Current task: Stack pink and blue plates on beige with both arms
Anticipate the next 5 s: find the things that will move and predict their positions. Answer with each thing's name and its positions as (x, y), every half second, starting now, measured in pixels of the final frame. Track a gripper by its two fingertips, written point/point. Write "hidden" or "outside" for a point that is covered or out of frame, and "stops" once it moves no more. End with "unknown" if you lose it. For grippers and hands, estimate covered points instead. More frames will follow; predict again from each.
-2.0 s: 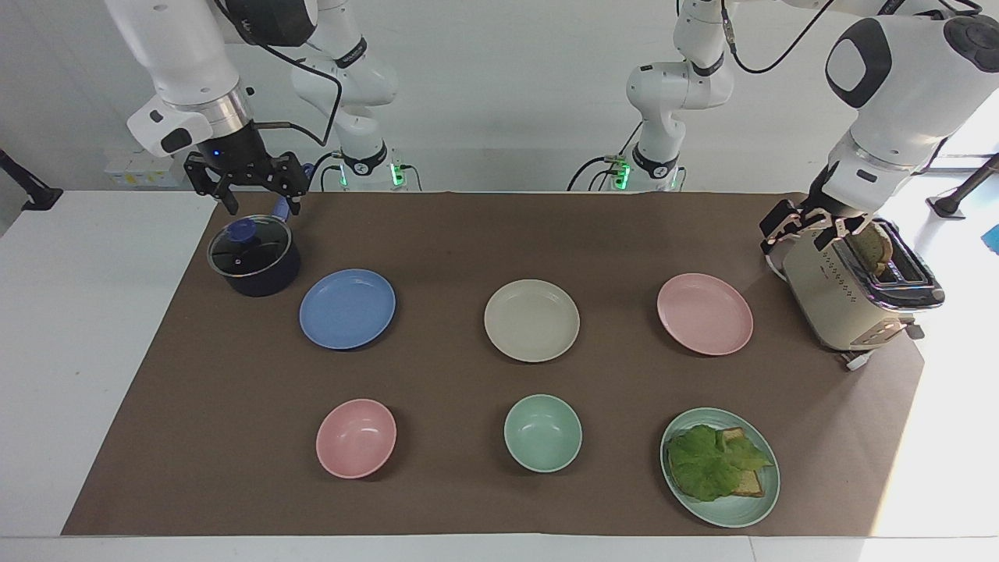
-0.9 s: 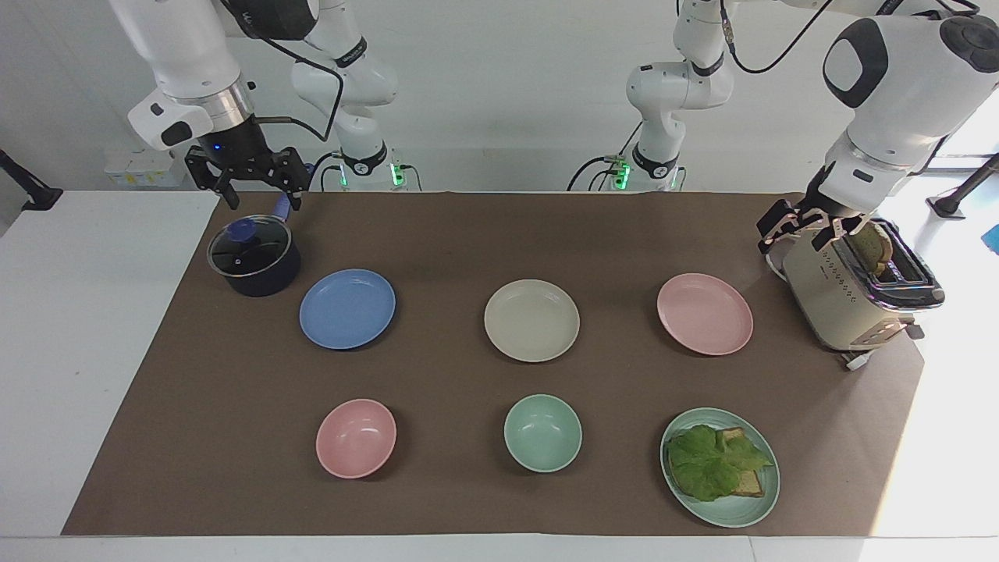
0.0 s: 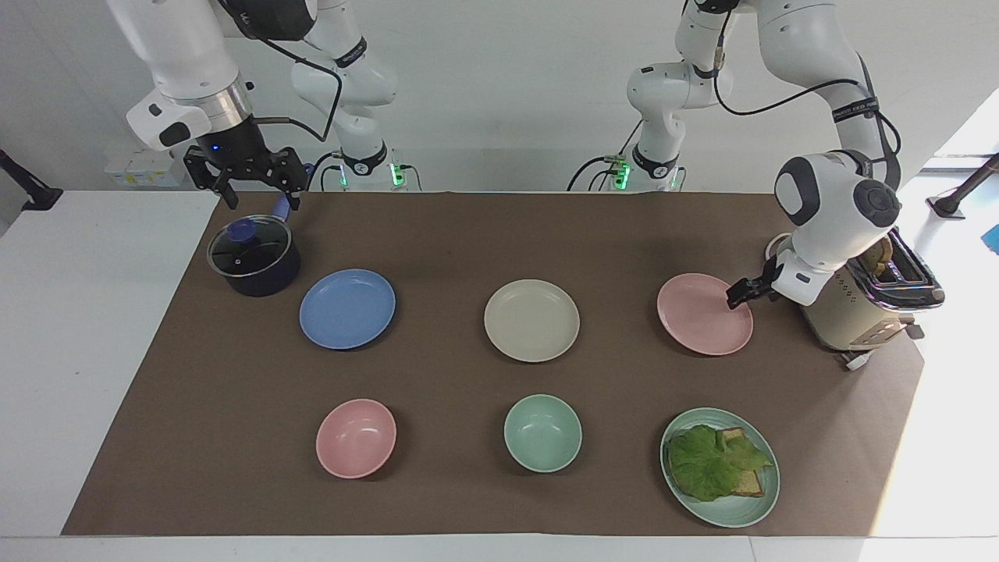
pink plate: (704, 314) (704, 314) (703, 313) (692, 309) (631, 297) (556, 306) (532, 318) stops
robot's left gripper: (733, 305)/(770, 297) (719, 303)/(753, 292) (726, 302)/(739, 298) (733, 290)/(735, 290) (671, 276)/(672, 275) (588, 282)/(589, 282) (577, 295)/(606, 288) (696, 308)/(739, 304) (746, 236)/(795, 236) (746, 236)/(795, 236) (739, 230)/(787, 230)
robot's right gripper: (236, 204)/(293, 205) (236, 204)/(293, 205) (236, 204)/(293, 205) (236, 204)/(293, 205) (236, 204)/(293, 205) (235, 204)/(292, 205) (234, 204)/(292, 206) (225, 210)/(281, 212) (237, 260)/(289, 261) (272, 302)/(320, 301) (284, 323)/(328, 322)

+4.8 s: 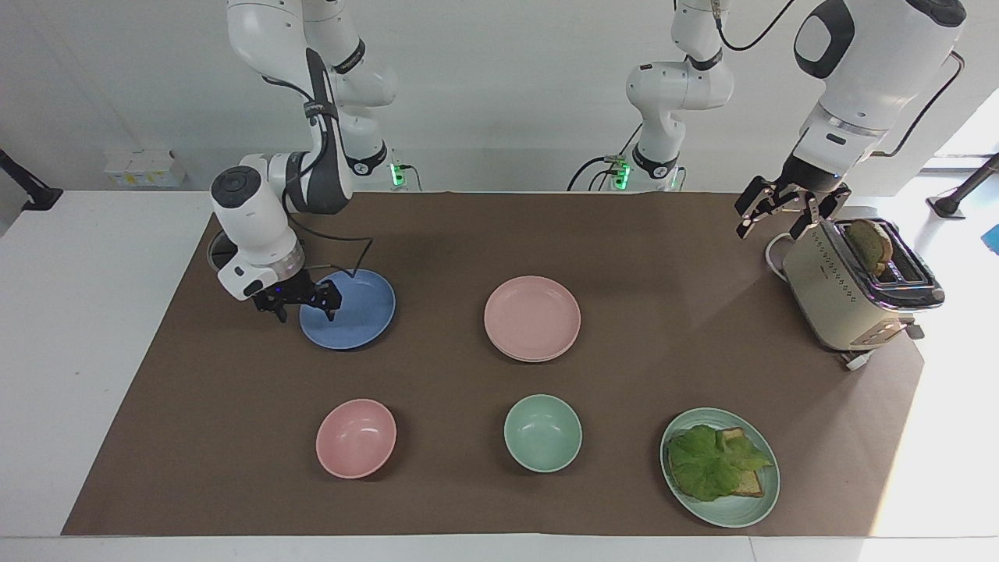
blue plate: (347, 308) (347, 308) (347, 308) (353, 312) (372, 315) (445, 307) (499, 306) (525, 309) (530, 313) stops
robot's left gripper: (744, 235)/(794, 235) (748, 227)/(795, 226) (756, 227)/(802, 225) (756, 227)/(802, 225) (756, 227)/(802, 225) (755, 226)/(802, 224) (756, 224)/(805, 221) stops
robot's right gripper: (284, 318)/(329, 317) (285, 326)/(326, 325) (288, 326)/(323, 323) (307, 321)/(314, 319) (324, 322)/(325, 321) (389, 311)/(391, 310) (461, 304)/(463, 303) (478, 315)/(479, 315) (477, 314)/(483, 313) (463, 316)/(496, 309) (421, 312)/(465, 305)

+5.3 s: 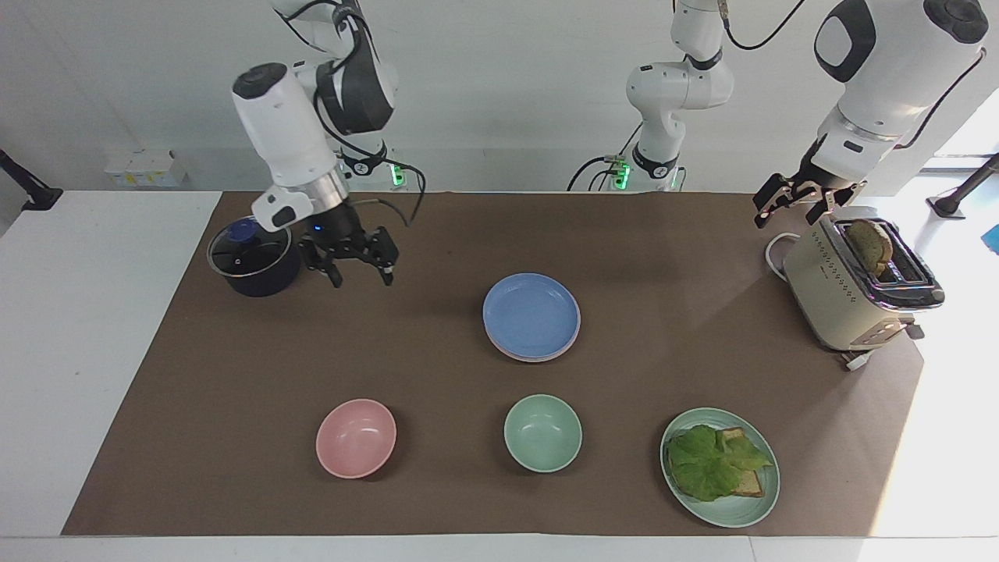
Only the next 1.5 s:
robot's right gripper: (343, 285)/(389, 283) (236, 225)/(291, 225) (223, 195)/(280, 197) (226, 200)/(283, 201)

